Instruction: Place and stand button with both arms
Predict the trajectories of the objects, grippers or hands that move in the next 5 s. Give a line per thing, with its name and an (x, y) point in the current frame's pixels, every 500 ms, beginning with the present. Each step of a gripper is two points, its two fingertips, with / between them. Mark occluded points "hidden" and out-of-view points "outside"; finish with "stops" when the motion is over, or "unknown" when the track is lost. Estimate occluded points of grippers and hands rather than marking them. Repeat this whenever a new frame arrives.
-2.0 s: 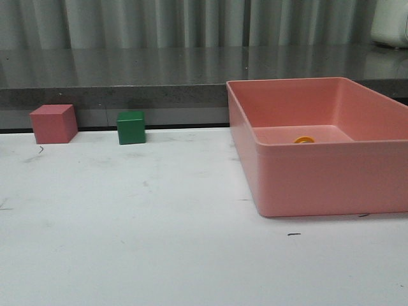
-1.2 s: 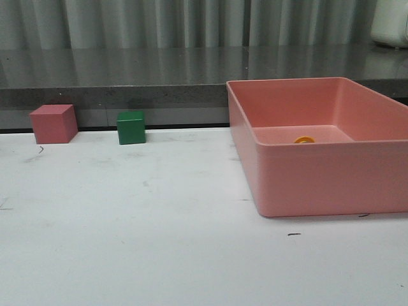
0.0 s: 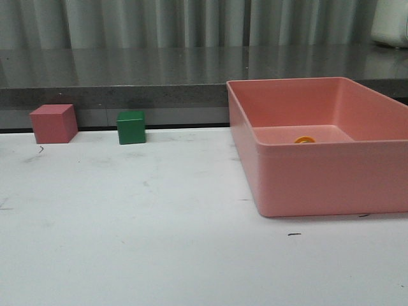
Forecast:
robot's right gripper: outside outside outside outside outside outside (368, 21)/outside (320, 83)/(364, 82) (294, 133)/(335, 134) (288, 151)/(328, 152) (289, 162)/(329, 163)

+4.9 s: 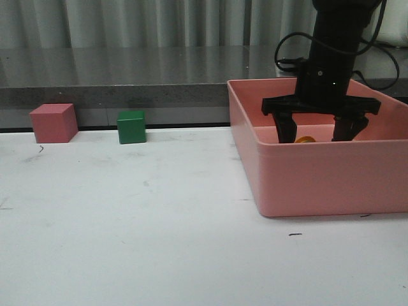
yellow-capped push button: (310, 160) (311, 160) (302, 114) (258, 83) (178, 111) (131, 146) (131, 171) (117, 175) (111, 183) (113, 192) (113, 192)
robot's right gripper: (289, 156)/(329, 157) (296, 167)/(321, 168) (300, 120)/(325, 121) (225, 82)/(254, 85) (160, 110)/(192, 112) (114, 159)/(144, 161) (118, 178)/(147, 179) (103, 175)/(132, 177) (99, 199)/(128, 201) (95, 184)/(134, 186) (80, 27)/(128, 32)

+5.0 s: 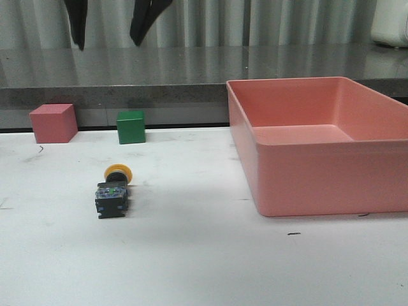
robot's left gripper: outside outside outside outside outside outside outside outside/(14, 42) (47, 131)/(98, 129) (87, 153)/(133, 151) (84, 176)/(133, 173)
robot's right gripper: (81, 38)/(128, 42) outside outside outside outside stops

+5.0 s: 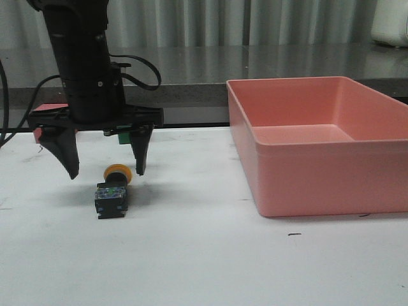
yellow-capped push button: (113, 192) (113, 192) (114, 191) (118, 188) (121, 185) (116, 170) (78, 115) (46, 117) (40, 125) (54, 163) (61, 183)
robot's left gripper: (84, 178)/(133, 175) (92, 184)/(139, 183) (96, 187)/(137, 186) (98, 186)/(132, 185) (98, 199)/(130, 199) (116, 177)/(138, 177) (82, 108)/(105, 107) (42, 102)/(65, 101) (30, 120)/(53, 119) (50, 167)/(71, 168) (54, 175)/(75, 176)

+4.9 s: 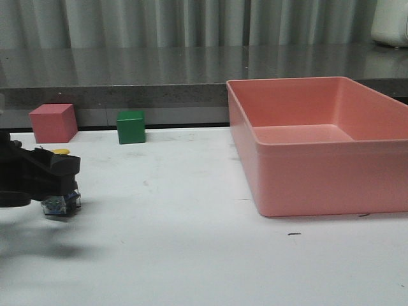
robot's left gripper: (54, 175)/(75, 176) (50, 180)/(85, 183) (27, 117)/(65, 118) outside/(7, 69) outside outside outside outside outside outside outside

